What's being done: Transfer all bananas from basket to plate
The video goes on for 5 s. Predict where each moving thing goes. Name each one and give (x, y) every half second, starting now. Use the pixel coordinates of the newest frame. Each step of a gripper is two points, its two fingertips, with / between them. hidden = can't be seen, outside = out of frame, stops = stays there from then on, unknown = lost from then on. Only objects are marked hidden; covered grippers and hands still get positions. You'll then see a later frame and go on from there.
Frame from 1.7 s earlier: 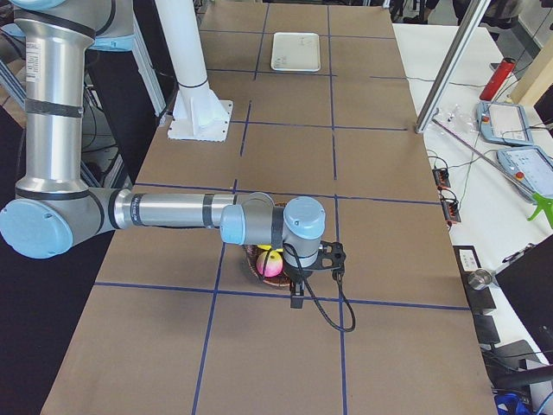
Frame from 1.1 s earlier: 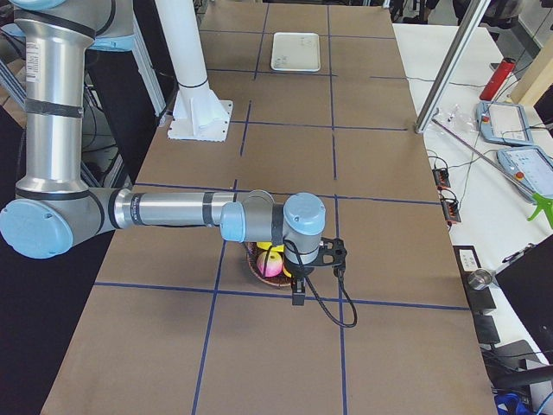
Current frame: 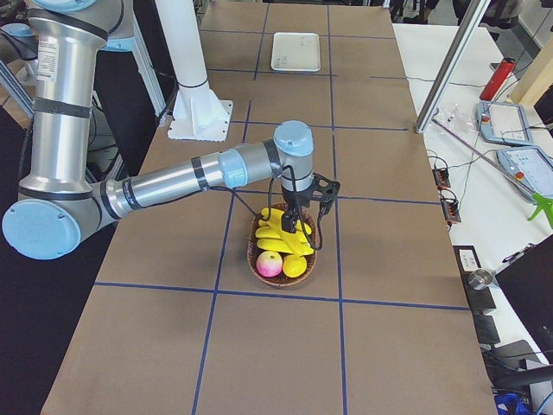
yellow banana: (289, 235) (289, 235) (289, 235) (289, 235) (288, 229) (287, 220) (293, 195) (311, 147) (319, 115) (318, 100) (317, 86)
robot's left gripper: outside outside outside outside outside outside outside outside (328, 0)/(324, 6) (331, 32)/(327, 36) (327, 47)/(328, 48)
robot's right gripper: (305, 209)/(294, 233) (297, 209)/(281, 229) (291, 211)/(273, 229) (286, 213)/(268, 229) (281, 220)/(269, 230) (275, 214)/(267, 221) (288, 190)/(282, 198) (305, 142)/(302, 151) (303, 101)/(302, 110) (302, 82)/(301, 91) (302, 73)/(301, 82)

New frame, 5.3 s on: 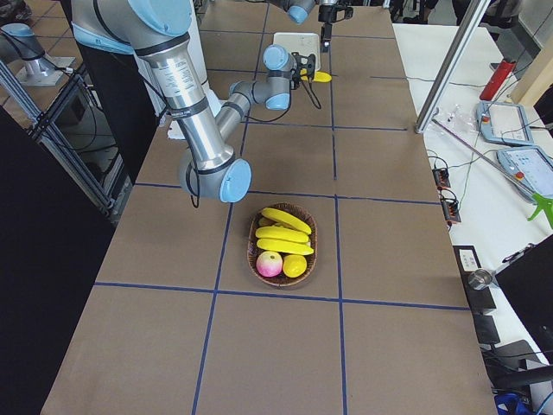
yellow banana: (316, 77) (315, 75) (313, 72) (312, 71) (312, 69) (318, 61) (323, 52) (322, 44) (307, 40) (299, 37) (300, 37)
robot's left gripper: (323, 52)/(325, 53) (315, 64)/(319, 64) (310, 73)/(316, 73) (311, 75)/(314, 76) (311, 75)/(313, 75) (312, 72)/(314, 72) (328, 57)/(331, 57) (322, 45)/(325, 47) (306, 38)/(308, 41) (302, 39)/(304, 41) (307, 35)/(309, 38)
robot's right gripper: (301, 70)/(300, 79) (298, 66)/(297, 75) (297, 64)/(297, 74) (297, 64)/(296, 73) (298, 63)/(297, 74) (301, 56)/(299, 78) (307, 63)/(304, 84) (318, 86)/(313, 106) (330, 120)/(329, 139) (335, 131)/(336, 151) (336, 131)/(336, 151)

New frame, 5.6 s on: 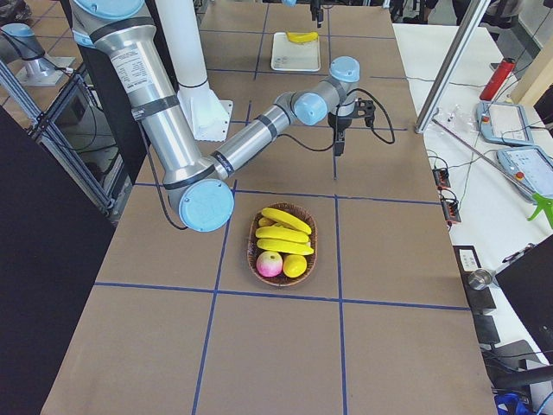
yellow banana: (287, 219) (287, 219) (287, 219) (287, 219) (287, 219) (288, 214) (291, 206) (293, 197) (309, 154) (325, 111) (325, 95)
robot's left gripper: (313, 20)/(318, 27) (315, 18)/(317, 24) (317, 18)/(318, 24) (318, 18)/(319, 24) (318, 18)/(319, 23) (318, 18)/(319, 23) (318, 18)/(319, 23) (318, 18)/(320, 23) (323, 17)/(324, 22) (332, 30)/(332, 34) (331, 47)/(335, 49)
robot's right gripper: (336, 134)/(337, 154) (322, 167)/(325, 188) (299, 193)/(294, 214) (288, 197)/(280, 217) (283, 205)/(276, 223) (280, 211)/(275, 223) (279, 209)/(276, 218) (284, 186)/(282, 194) (307, 149)/(306, 158) (317, 109)/(317, 117) (316, 85)/(315, 94)

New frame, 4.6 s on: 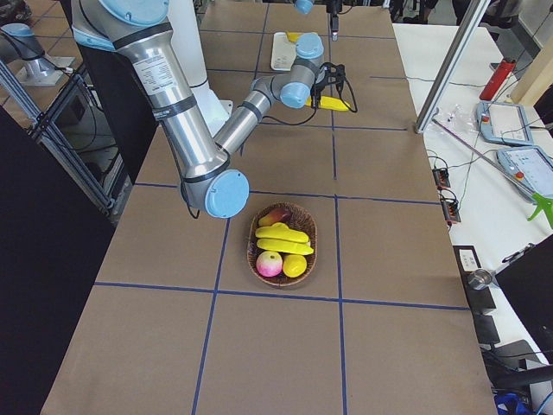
yellow banana: (328, 103) (325, 93) (321, 84) (318, 78) (317, 77) (318, 76) (318, 75) (320, 71) (323, 60) (325, 50) (315, 46)
robot's left gripper: (332, 34)/(333, 38) (330, 49)/(335, 50) (327, 56)/(337, 55) (317, 72)/(328, 71) (313, 78)/(323, 78) (315, 81)/(321, 81) (316, 81)/(320, 81) (321, 76)/(325, 76) (332, 58)/(337, 59) (317, 48)/(321, 50) (306, 41)/(309, 44)
robot's right gripper: (318, 101)/(317, 110) (313, 82)/(313, 91) (306, 75)/(305, 84) (304, 73)/(304, 82) (303, 72)/(303, 81) (303, 72)/(302, 81) (303, 69)/(302, 83) (307, 65)/(305, 87) (318, 85)/(315, 105) (328, 100)/(325, 119) (331, 107)/(330, 125)

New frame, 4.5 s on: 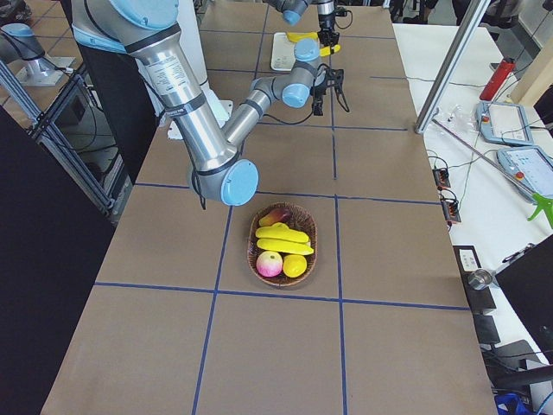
yellow banana: (326, 50) (316, 47) (306, 43) stops
robot's left gripper: (319, 49)/(322, 50) (307, 42)/(309, 44) (308, 36)/(311, 39) (309, 30)/(315, 37) (317, 23)/(324, 27) (322, 26)/(327, 29) stops
robot's right gripper: (327, 99)/(324, 118) (331, 107)/(330, 125) (332, 107)/(331, 125) (332, 107)/(331, 125) (333, 115)/(332, 132) (317, 144)/(319, 162) (295, 175)/(293, 195) (291, 197)/(284, 218) (289, 207)/(280, 228) (278, 218)/(268, 237) (273, 221)/(265, 237)

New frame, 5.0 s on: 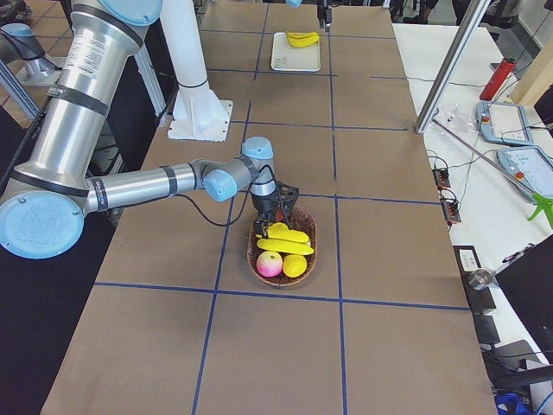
yellow banana: (283, 234) (283, 234) (283, 232) (284, 227) (286, 216) (294, 186) (313, 128) (320, 97) (319, 86) (317, 82) (316, 77)
robot's left gripper: (321, 28)/(326, 31) (321, 28)/(326, 32) (321, 28)/(326, 32) (321, 28)/(326, 32) (321, 29)/(326, 32) (323, 31)/(328, 35) (327, 40)/(331, 43) (329, 47)/(335, 48) (326, 55)/(334, 54) (321, 67)/(330, 66) (316, 76)/(324, 76)
robot's right gripper: (273, 221)/(265, 237) (271, 223)/(265, 236) (271, 226)/(266, 236) (271, 225)/(267, 234) (272, 204)/(268, 212) (298, 164)/(296, 172) (307, 120)/(306, 128) (305, 95)/(304, 104) (305, 82)/(304, 91) (302, 74)/(302, 84) (301, 71)/(301, 81)

